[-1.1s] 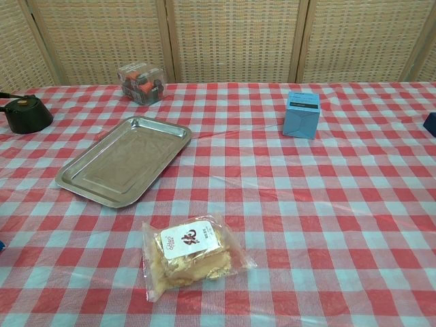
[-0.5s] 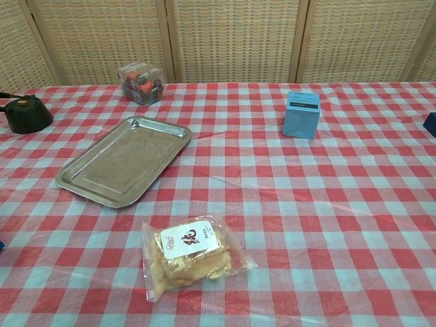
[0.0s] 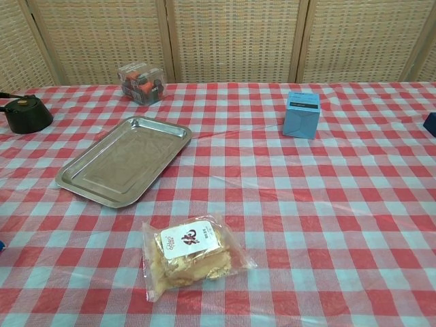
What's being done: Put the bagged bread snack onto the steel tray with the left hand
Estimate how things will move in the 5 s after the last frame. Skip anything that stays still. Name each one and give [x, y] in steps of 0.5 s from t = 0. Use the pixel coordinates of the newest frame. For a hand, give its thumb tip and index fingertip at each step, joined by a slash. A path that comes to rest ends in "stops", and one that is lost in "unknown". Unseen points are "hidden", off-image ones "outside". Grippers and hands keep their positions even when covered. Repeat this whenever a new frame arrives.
bagged bread snack: [193, 255] [193, 255] [193, 255] [193, 255] [194, 255] [194, 244] [162, 188] [128, 139] [123, 141] [127, 155] [127, 155]
left robot hand: outside [16, 204]/[78, 114] [85, 232]/[166, 158] [128, 251]/[213, 190] [161, 260]/[243, 210] [173, 260]/[234, 220] [145, 205]/[193, 163] [115, 155]/[148, 111] [108, 148]/[139, 101] [87, 142]/[121, 83] [60, 127]/[91, 59]

